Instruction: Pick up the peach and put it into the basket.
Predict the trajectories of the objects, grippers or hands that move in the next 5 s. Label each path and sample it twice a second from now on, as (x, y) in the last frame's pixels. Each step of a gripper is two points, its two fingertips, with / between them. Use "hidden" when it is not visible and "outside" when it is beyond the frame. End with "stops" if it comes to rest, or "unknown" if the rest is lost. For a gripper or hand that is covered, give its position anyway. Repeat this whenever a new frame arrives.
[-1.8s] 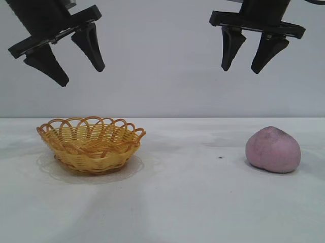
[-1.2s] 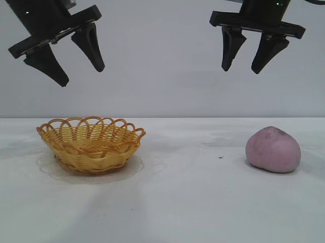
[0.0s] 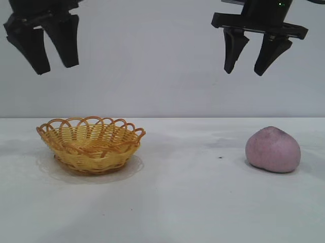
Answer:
yellow wicker basket: (91, 145) (91, 145) (91, 145) (96, 144) (119, 121) (130, 101) (146, 113) (149, 135) (149, 141) (150, 143) (151, 145)
left gripper: (44, 72)/(72, 65) (63, 98)/(82, 97) (60, 127)/(77, 130) (71, 132)/(80, 134) (81, 107)/(88, 108) (79, 92)/(87, 89) (86, 118)/(94, 110) (90, 143)/(98, 134) (93, 148)/(101, 139) (77, 135)/(98, 126) (61, 123)/(95, 113)

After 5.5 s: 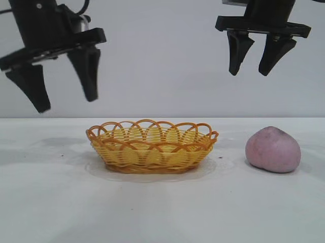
right gripper: (233, 74)/(264, 75) (233, 75)/(264, 75) (234, 75)/(264, 75) (234, 75)/(265, 75) (234, 75)/(265, 75) (236, 76)/(266, 75) (237, 76)/(267, 75) (238, 76)/(268, 75) (238, 76)/(268, 74) stops

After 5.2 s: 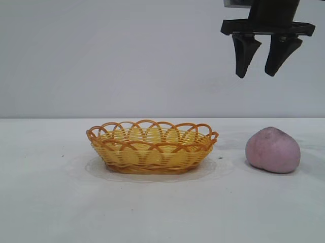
pink peach: (273, 150) (273, 150) (273, 150) (273, 150) (273, 150) (273, 150) (273, 149) (260, 98) (239, 82) (208, 104) (178, 126)
right gripper: (241, 77)/(271, 75) (250, 75)/(281, 73) (258, 65)/(291, 66) (273, 80)/(308, 83) (268, 96)/(302, 98) (266, 132)/(300, 133) (269, 146)/(296, 144) (258, 92)/(278, 85) (235, 74)/(254, 64) (200, 92)/(224, 87) (164, 110)/(194, 109)

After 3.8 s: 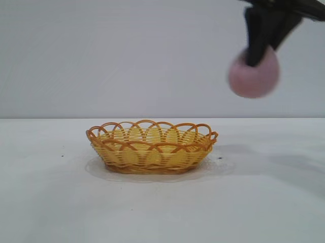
pink peach: (253, 72) (223, 94) (193, 116) (162, 138) (163, 139) stops
right gripper: (252, 65)/(269, 54) (217, 83)/(239, 76) (181, 101)/(208, 99) (146, 120)/(178, 121) (158, 97)/(195, 99) (172, 73)/(213, 74) (266, 73)/(292, 74) (313, 63)/(324, 65) outside outside outside

